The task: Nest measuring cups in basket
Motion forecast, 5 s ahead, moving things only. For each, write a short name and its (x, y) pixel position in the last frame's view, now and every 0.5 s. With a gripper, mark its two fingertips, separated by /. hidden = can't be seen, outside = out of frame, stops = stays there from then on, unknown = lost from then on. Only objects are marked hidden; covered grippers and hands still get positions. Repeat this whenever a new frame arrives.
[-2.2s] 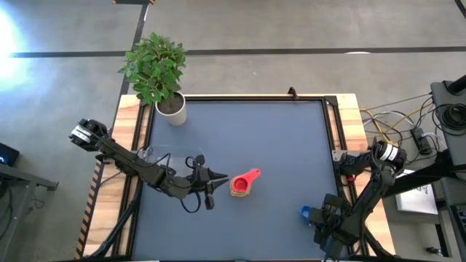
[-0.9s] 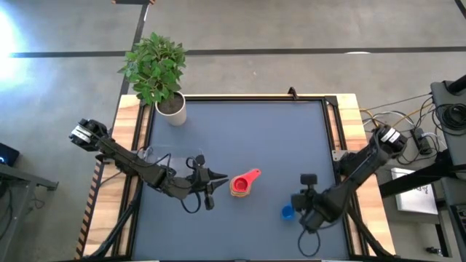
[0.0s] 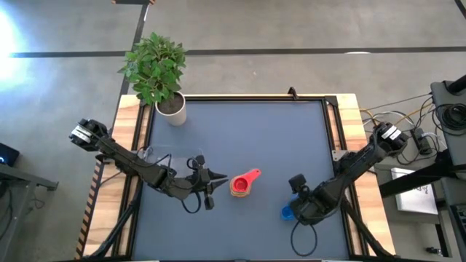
blue measuring cup: (291, 208) (290, 208) (290, 208) (286, 208) (281, 204) (263, 196) (248, 180) (247, 182) (242, 183) (240, 185) (239, 186)
robot's left gripper: (228, 177)/(228, 179) (227, 176)/(228, 178) (228, 176)/(229, 178) (228, 175)/(229, 177) (228, 175)/(229, 177) (227, 176)/(228, 178) (218, 178)/(218, 180) (204, 168)/(204, 170) stops
robot's right gripper: (300, 207)/(294, 196) (297, 208)/(291, 198) (296, 207)/(290, 198) (295, 206)/(291, 201) (289, 200)/(285, 195) (270, 190)/(267, 185) (257, 173)/(254, 168) (254, 176)/(250, 171) (251, 177)/(246, 170) (251, 180)/(245, 169) (251, 182)/(244, 171)

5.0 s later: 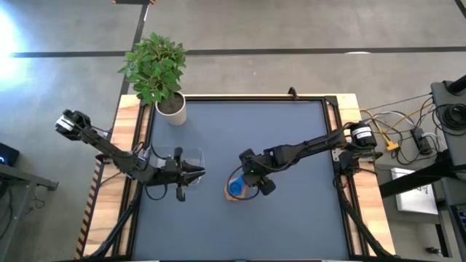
blue measuring cup: (239, 186) (239, 185) (234, 180) (234, 180) (234, 180) (234, 180) (234, 180) (234, 180) (237, 178) (240, 175) (242, 171)
robot's left gripper: (205, 169)/(206, 172) (205, 169)/(205, 172) (207, 170)/(208, 172) (219, 166)/(218, 169) (232, 173)/(230, 176) (237, 165)/(227, 174) (238, 164)/(225, 171) (239, 167)/(228, 173) (236, 168)/(229, 173) (233, 168)/(229, 172) (230, 160)/(228, 162)
robot's right gripper: (251, 182)/(244, 171) (247, 181)/(241, 170) (244, 170)/(239, 159) (265, 174)/(263, 165) (269, 153)/(270, 145) (271, 151)/(272, 144) (268, 150)/(269, 143) (268, 149)/(269, 144) (267, 149)/(269, 144) (267, 151)/(268, 146) (267, 152)/(268, 148)

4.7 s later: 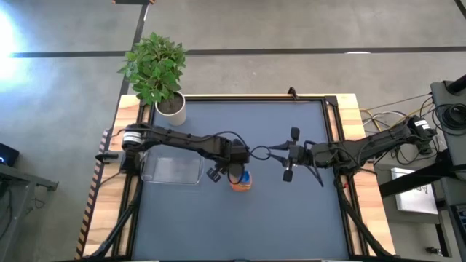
blue measuring cup: (241, 173) (242, 169) (243, 165) stops
red measuring cup: (240, 177) (238, 176) (237, 176) (242, 178) (243, 181) (244, 183) stops
teal measuring cup: (239, 178) (236, 178) (235, 178) (238, 180) (238, 183) (238, 186) stops
robot's left gripper: (232, 163)/(229, 167) (227, 161)/(226, 162) (229, 162)/(228, 163) (232, 164)/(232, 164) (226, 165)/(226, 166) (227, 173)/(226, 176) (228, 175)/(226, 183) (224, 169)/(222, 177) (229, 162)/(226, 170) (228, 166)/(226, 172) (218, 173)/(217, 177)
robot's right gripper: (267, 152)/(268, 148) (267, 152)/(268, 148) (268, 152)/(268, 149) (268, 153)/(269, 150) (268, 150)/(269, 147) (268, 148)/(269, 145) (268, 148)/(269, 145) (268, 152)/(269, 149) (269, 165)/(269, 162) (263, 185)/(263, 185) (256, 175)/(256, 175)

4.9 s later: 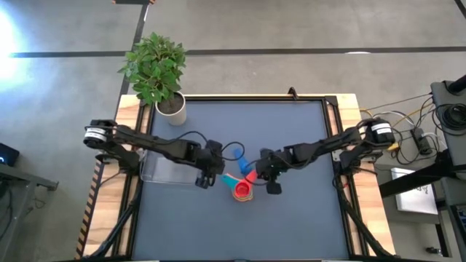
robot's left gripper: (221, 167)/(219, 171) (220, 187)/(220, 187) (221, 188)/(221, 188) (223, 185)/(223, 185) (224, 182)/(224, 182) (225, 182)/(225, 182) (226, 182)/(226, 182) (224, 176)/(224, 176) (233, 150)/(232, 156) (235, 145)/(235, 152) (236, 148)/(237, 154)
robot's right gripper: (257, 178)/(257, 178) (251, 170)/(251, 170) (249, 163)/(249, 162) (253, 165)/(253, 165) (258, 170)/(258, 170) (247, 168)/(247, 168) (233, 173)/(233, 173) (246, 164)/(246, 164) (252, 164)/(252, 164) (251, 167)/(251, 167) (251, 170)/(251, 170)

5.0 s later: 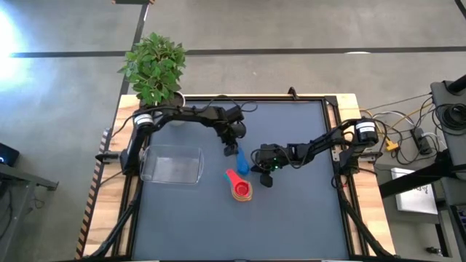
blue measuring cup: (242, 164) (242, 164) (245, 159) (246, 156) (243, 169) (240, 176) (241, 183) stops
robot's left gripper: (237, 148)/(237, 153) (239, 148)/(239, 153) (240, 150)/(240, 150) (243, 143)/(243, 143) (231, 160)/(231, 160) (227, 171)/(227, 171) (228, 178)/(228, 178) (224, 184)/(223, 187) (225, 177)/(222, 188) (232, 184)/(226, 196) (235, 177)/(229, 189)
robot's right gripper: (251, 170)/(251, 170) (251, 171)/(251, 171) (253, 171)/(253, 171) (262, 166)/(262, 166) (265, 157)/(265, 157) stops

